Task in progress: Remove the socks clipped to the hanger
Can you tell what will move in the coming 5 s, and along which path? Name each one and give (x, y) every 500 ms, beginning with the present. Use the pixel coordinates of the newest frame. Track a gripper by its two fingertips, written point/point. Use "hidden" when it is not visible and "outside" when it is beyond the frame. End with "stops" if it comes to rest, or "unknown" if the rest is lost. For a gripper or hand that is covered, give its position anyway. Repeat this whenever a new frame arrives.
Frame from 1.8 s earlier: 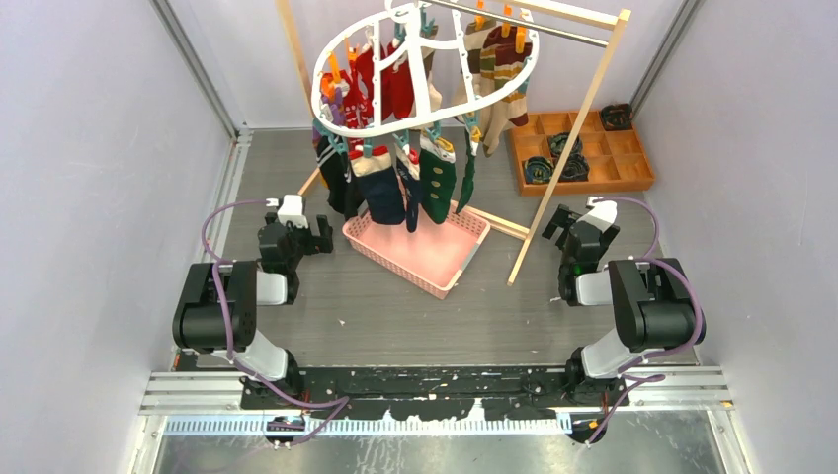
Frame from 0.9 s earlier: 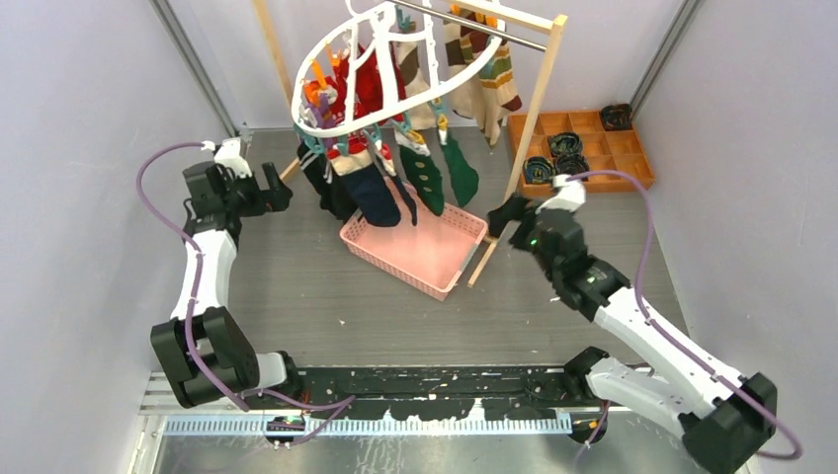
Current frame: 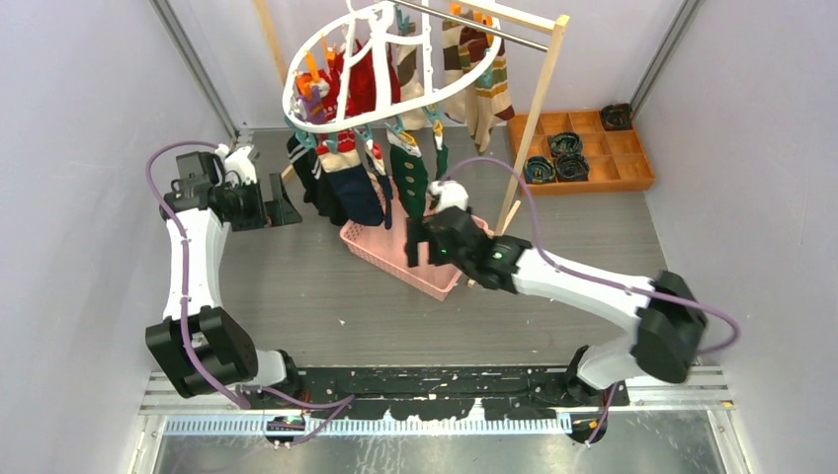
pink plastic basket: (414, 242) (414, 242) (412, 254) (411, 264) stops
wooden clothes rack: (399, 115) (399, 115) (399, 115) (400, 114) (406, 110) (406, 110) (428, 117) (449, 123) stops
white oval clip hanger: (392, 65) (388, 63) (390, 64) (392, 65) (389, 61) (393, 63) (416, 70) (438, 76) stops
navy sock with lettering: (381, 181) (372, 176) (377, 177) (381, 178) (377, 176) (391, 177) (421, 184) (446, 191) (430, 189) (419, 189) (422, 189)
navy sock with cream cuff: (351, 182) (340, 178) (347, 179) (352, 179) (346, 177) (362, 182) (391, 190) (415, 198) (398, 194) stops
black sock with white stripes: (326, 185) (316, 179) (323, 183) (329, 186) (322, 182) (336, 186) (352, 192) (366, 196) (360, 193) stops
left gripper: (275, 174)/(300, 219) (267, 174)/(293, 220) (265, 171)/(292, 217) (263, 168)/(290, 215) (261, 165)/(287, 214) (244, 122)/(275, 165) (257, 89)/(290, 128) (270, 62)/(305, 97) (286, 77)/(314, 112) (297, 77)/(321, 112) (292, 57)/(320, 83)
right gripper: (411, 266)/(411, 219) (380, 283)/(372, 238) (408, 270)/(410, 224) (438, 252)/(449, 206) (482, 200)/(503, 158) (492, 198)/(517, 161) (516, 198)/(540, 166) (537, 199)/(560, 170) (532, 200)/(555, 170) (528, 201)/(556, 168) (517, 206)/(558, 170)

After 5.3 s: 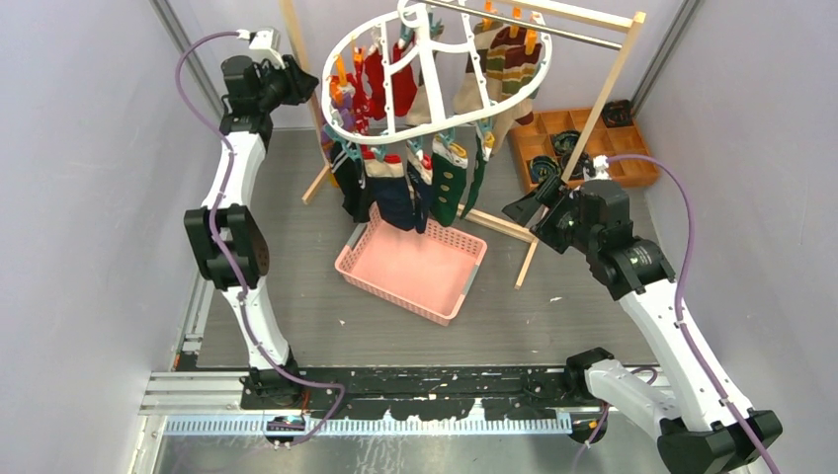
pink plastic basket: (411, 264) (411, 264) (411, 264) (411, 264) (411, 264) (414, 280) (427, 306) stops
wooden clothes rack: (445, 124) (444, 125) (444, 126) (443, 127) (437, 134) stops
white oval clip hanger: (433, 72) (433, 74) (432, 76) (431, 78) (428, 93) (427, 104) (427, 103) (426, 103) (424, 103) stops
navy sock with lettering: (419, 187) (423, 189) (425, 192) (428, 195) (426, 215) (440, 226) (453, 219) (459, 218) (451, 219) (439, 218) (426, 221)
navy sock with cream cuff: (390, 192) (393, 194) (396, 197) (398, 199) (391, 219) (405, 233) (419, 228) (427, 230) (419, 226) (408, 225) (396, 228)
black sock with white stripes: (356, 190) (357, 191) (356, 193) (355, 195) (350, 213) (361, 234) (381, 245) (385, 244) (382, 243) (372, 240) (359, 236)
left gripper: (297, 62)/(318, 82) (295, 66)/(314, 86) (295, 68)/(313, 85) (296, 70)/(312, 84) (284, 90)/(296, 109) (278, 100)/(296, 128) (275, 148)/(302, 179) (301, 201)/(330, 232) (338, 248)/(350, 282) (351, 263)/(360, 293) (354, 262)/(365, 285)
right gripper: (504, 210)/(551, 177) (488, 227)/(527, 193) (472, 248)/(501, 212) (456, 269)/(474, 230) (455, 277)/(468, 241) (473, 285)/(473, 251) (477, 293)/(482, 268) (442, 263)/(462, 291) (405, 234)/(425, 264) (397, 232)/(416, 260) (389, 236)/(407, 264)

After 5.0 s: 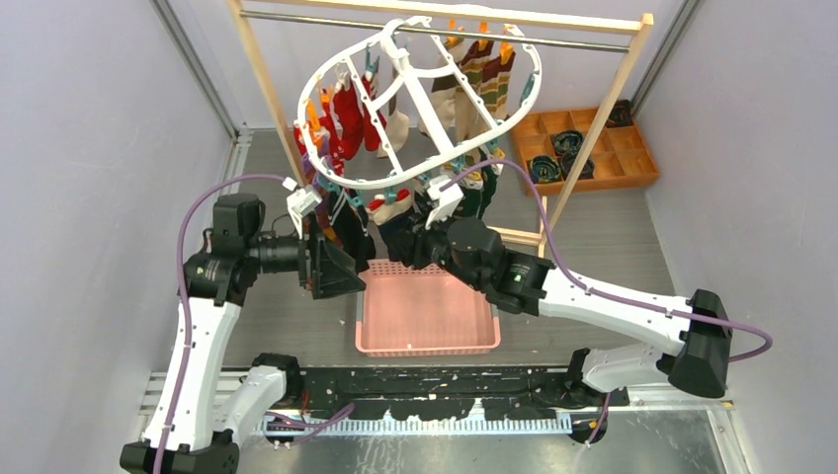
navy sock with lettering: (426, 221) (424, 221) (426, 220) (428, 228) (421, 242) (401, 258) (385, 261) (379, 264) stops
navy sock with cream cuff: (395, 228) (390, 224) (394, 227) (398, 235) (391, 240) (381, 250) (364, 221) stops
black sock with white stripes: (359, 236) (358, 233) (357, 233) (357, 235) (355, 235) (347, 230) (342, 228) stops
left gripper: (354, 262)/(365, 285) (354, 255)/(366, 271) (350, 260)/(362, 279) (350, 265)/(360, 286) (354, 264)/(361, 285) (358, 258)/(364, 280) (365, 267)/(367, 287) (375, 279)/(375, 285) (381, 275)/(381, 280) stops
right gripper: (389, 236)/(407, 264) (424, 244)/(436, 273) (427, 242)/(439, 269) (419, 243)/(430, 265) (415, 253)/(424, 269) (391, 275)/(396, 280) (377, 281)/(381, 287) (375, 258)/(384, 273) (376, 203)/(398, 238) (369, 199)/(388, 231) (367, 189)/(385, 221)

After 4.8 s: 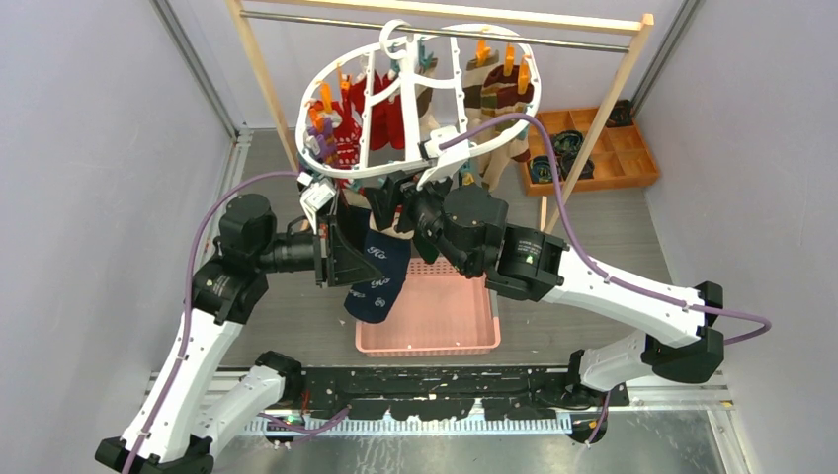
navy sock with lettering: (382, 264) (383, 274) (383, 284) (386, 295) (392, 326) stops
navy sock with cream cuff: (361, 225) (367, 226) (372, 227) (388, 232) (402, 238) (414, 231) (415, 233) (398, 256) (384, 268) (374, 274) (369, 277)
black sock with white stripes: (340, 227) (339, 226) (338, 226) (344, 227) (361, 231) (383, 233) (392, 235) (374, 237) (357, 230) (345, 228) (341, 227)
left gripper: (382, 274)/(382, 279) (388, 278)/(388, 283) (394, 281)/(393, 287) (396, 287)/(395, 294) (375, 288)/(379, 305) (368, 285)/(376, 310) (364, 284)/(374, 313) (364, 286)/(372, 315) (361, 287)/(371, 320) (356, 294)/(368, 322) (361, 314)/(363, 321)
right gripper: (364, 190)/(382, 223) (372, 186)/(389, 219) (380, 183)/(396, 216) (392, 192)/(405, 229) (425, 239)/(424, 284) (418, 238)/(422, 276) (407, 245)/(415, 273) (394, 275)/(401, 288) (380, 292)/(385, 299) (364, 299)/(369, 306) (357, 289)/(389, 317)

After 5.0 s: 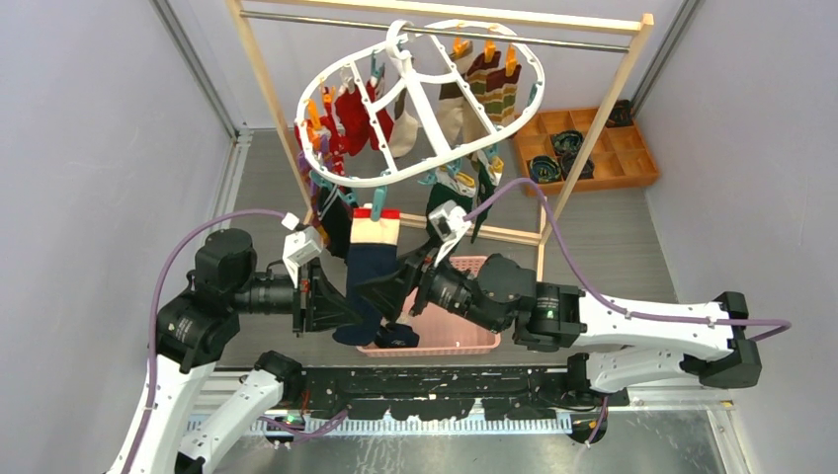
navy sock with cream cuff: (369, 278) (368, 281) (365, 284) (362, 285) (364, 285) (358, 328) (343, 345) (347, 334) (397, 309) (452, 291) (466, 291)
black sock with white stripes: (340, 227) (342, 225) (334, 220) (330, 217) (334, 220) (358, 240) (373, 245) (388, 242) (406, 242) (425, 242) (437, 240)
left gripper: (361, 316)/(363, 321) (363, 316)/(363, 321) (363, 317)/(363, 322) (360, 318)/(360, 323) (360, 319)/(360, 325) (356, 327)/(356, 332) (350, 331)/(351, 340) (342, 329)/(347, 344) (341, 307)/(351, 340) (345, 287)/(359, 330) (348, 285)/(362, 326)
right gripper: (356, 288)/(390, 318) (360, 219)/(395, 252) (351, 206)/(388, 236) (346, 200)/(379, 232) (347, 195)/(376, 228) (352, 193)/(377, 223) (352, 242)/(372, 269) (357, 301)/(367, 314) (399, 310)/(407, 320) (443, 281)/(450, 306) (443, 261)/(456, 290)

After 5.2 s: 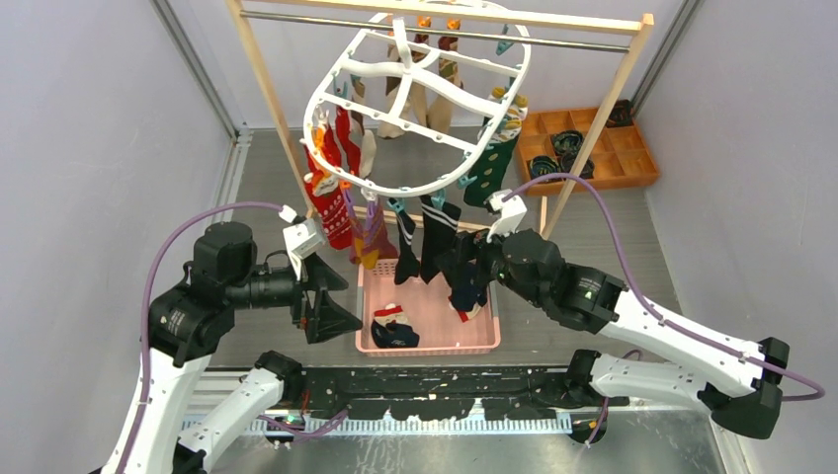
black sock with white stripes: (439, 240) (432, 253) (406, 276) (384, 285) (369, 286) (360, 287) stops
left gripper: (348, 285)/(363, 326) (350, 289)/(362, 330) (351, 291)/(361, 334) (354, 296)/(362, 332) (356, 302)/(362, 328) (364, 312)/(365, 321) stops
right gripper: (437, 257)/(457, 282) (421, 264)/(432, 285) (399, 285)/(405, 296) (378, 296)/(383, 304) (361, 303)/(366, 311) (352, 284)/(369, 306) (356, 235)/(384, 276) (345, 227)/(369, 261) (337, 224)/(362, 256) (345, 202)/(362, 232) (347, 200)/(363, 228)

